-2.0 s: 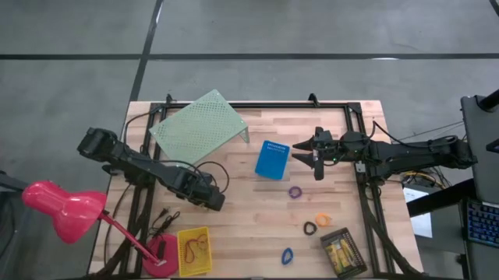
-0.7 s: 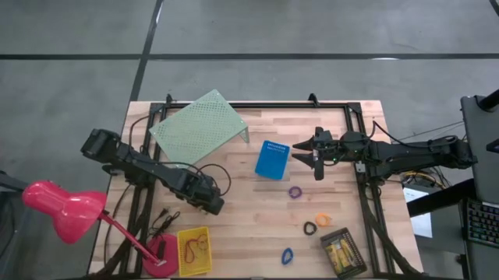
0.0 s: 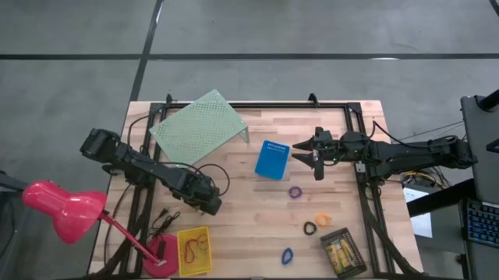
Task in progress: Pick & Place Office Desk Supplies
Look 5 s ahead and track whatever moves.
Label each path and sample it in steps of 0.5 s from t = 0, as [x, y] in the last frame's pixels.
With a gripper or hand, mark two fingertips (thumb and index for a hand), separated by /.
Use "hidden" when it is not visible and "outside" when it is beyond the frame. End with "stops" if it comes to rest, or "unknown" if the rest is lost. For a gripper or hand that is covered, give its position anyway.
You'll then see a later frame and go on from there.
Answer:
yellow glue stick: hidden hidden hidden hidden hidden hidden hidden hidden [271, 190] [281, 206] [288, 225]
robot's left gripper: [199, 204]/[206, 208] [197, 203]/[204, 206] [199, 203]/[205, 207] [199, 204]/[205, 207] [201, 205]/[205, 207] [203, 206]/[206, 208] [216, 203]/[219, 205] [256, 190]/[257, 194] [264, 188]/[265, 192] [279, 206]/[280, 210] [288, 227]/[288, 232]

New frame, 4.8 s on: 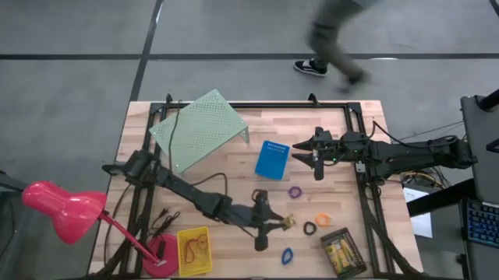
yellow glue stick: [288, 222] [288, 228] [287, 234] [287, 238] stops
robot's left gripper: [285, 222]/[285, 227] [291, 233]/[291, 238] [286, 240]/[286, 245] [284, 237]/[284, 241] [284, 234]/[285, 242] [290, 210]/[289, 222] [254, 184]/[252, 196] [210, 165]/[208, 176] [193, 157]/[191, 168] [193, 158]/[190, 168] [195, 162]/[193, 172]

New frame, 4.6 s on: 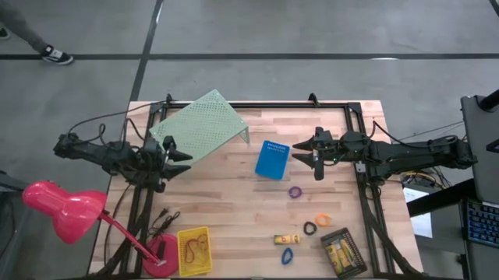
passer-by's hand: outside outside outside [312, 19]/[307, 23] [326, 51]/[318, 47] outside outside outside outside outside outside
robot's right gripper: [292, 156]/[292, 148] [292, 156]/[292, 148] [292, 156]/[292, 148] [292, 156]/[292, 148] [292, 158]/[291, 150] [290, 198]/[291, 189] [292, 231]/[292, 221] [292, 243]/[291, 233] stops

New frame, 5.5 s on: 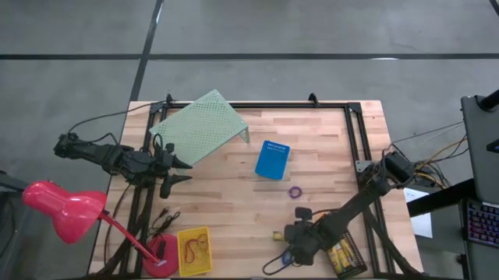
yellow glue stick: [286, 236] [304, 237] [322, 239] [334, 241] [337, 246] [340, 251] stops
robot's right gripper: [292, 239]/[292, 234] [293, 227]/[295, 222] [324, 236]/[326, 234] [351, 254]/[354, 252] [346, 258]/[350, 255] [343, 263]/[351, 258] [342, 264]/[353, 257] [337, 245]/[345, 236] [324, 215]/[328, 202] [313, 201]/[317, 188] [298, 196]/[299, 183]

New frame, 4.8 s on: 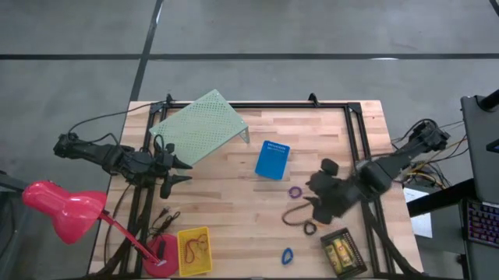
purple hair tie: [295, 192] [295, 192] [295, 192] [295, 192] [296, 193] [296, 193] [294, 181] [291, 155] [278, 163] [271, 168] [269, 169]
robot's right gripper: [306, 199]/[308, 187] [296, 199]/[296, 187] [296, 203]/[296, 192] [297, 204]/[296, 193] [297, 202]/[297, 195] [297, 198]/[297, 198] [293, 188]/[293, 188] [288, 156]/[289, 156] [275, 167]/[275, 167] [270, 172]/[270, 172] [269, 172]/[269, 171]

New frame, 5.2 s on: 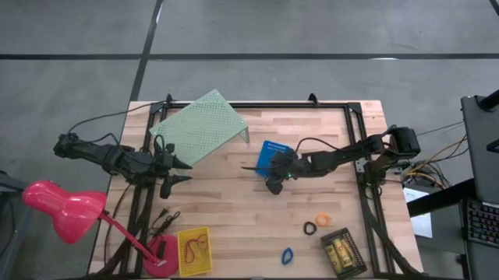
orange hair tie: [323, 220] [323, 220] [323, 220] [323, 220] [323, 220] [323, 220] hidden hidden hidden hidden [292, 154]
robot's right gripper: [266, 173]/[268, 169] [269, 170]/[272, 165] [304, 189]/[308, 186] [323, 207]/[326, 204] [322, 214]/[322, 209] [321, 216]/[321, 209] [321, 218]/[321, 212] [321, 216]/[321, 215] [320, 214]/[320, 213] [309, 179]/[309, 179] [294, 149]/[294, 149]

